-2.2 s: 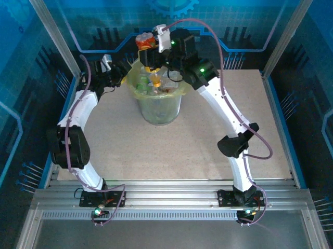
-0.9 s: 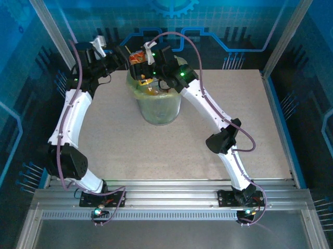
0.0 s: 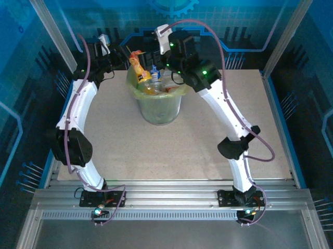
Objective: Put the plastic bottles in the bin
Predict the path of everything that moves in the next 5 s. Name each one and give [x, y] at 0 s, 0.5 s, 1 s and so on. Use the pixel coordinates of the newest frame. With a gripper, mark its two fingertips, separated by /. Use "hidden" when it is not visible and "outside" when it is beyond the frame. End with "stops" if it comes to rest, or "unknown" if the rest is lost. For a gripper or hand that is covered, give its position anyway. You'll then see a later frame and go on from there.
orange-labelled plastic bottle: [140, 72] [140, 72] [139, 72] [140, 72] [144, 74] [144, 79] [143, 81] [140, 81] [139, 80] [141, 78] [143, 77]
robot's left gripper: [121, 58]/[127, 48] [118, 60]/[123, 52] [124, 54]/[127, 50] [130, 49]/[132, 45] [140, 48]/[144, 47] [137, 56]/[141, 55] [135, 57]/[142, 54] [121, 53]/[133, 44] [116, 75]/[126, 62] [126, 69]/[132, 60] [132, 65]/[136, 60]
robot's right gripper: [142, 51]/[164, 44] [156, 58]/[179, 52] [163, 64]/[186, 58] [172, 66]/[195, 63] [176, 71]/[198, 69] [177, 72]/[199, 70] [177, 73]/[200, 72] [179, 74]/[201, 73] [186, 75]/[209, 74] [186, 77]/[208, 77] [186, 78]/[208, 78]

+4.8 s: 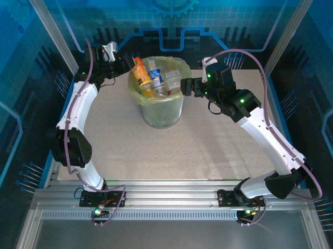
robot's left gripper: [130, 66]/[134, 60] [132, 65]/[136, 61] [131, 63]/[136, 61] [122, 59]/[133, 53] [103, 75]/[117, 66] [91, 112]/[106, 102] [96, 124]/[111, 115] [96, 122]/[110, 114] [98, 122]/[112, 115] [100, 120]/[114, 114] [110, 119]/[124, 114]
robot's right gripper: [186, 78]/[208, 77] [186, 78]/[208, 78] [186, 79]/[208, 78] [188, 78]/[210, 78] [204, 91]/[227, 91] [220, 113]/[242, 113] [222, 119]/[242, 119] [219, 118]/[238, 117] [213, 119]/[231, 116] stops

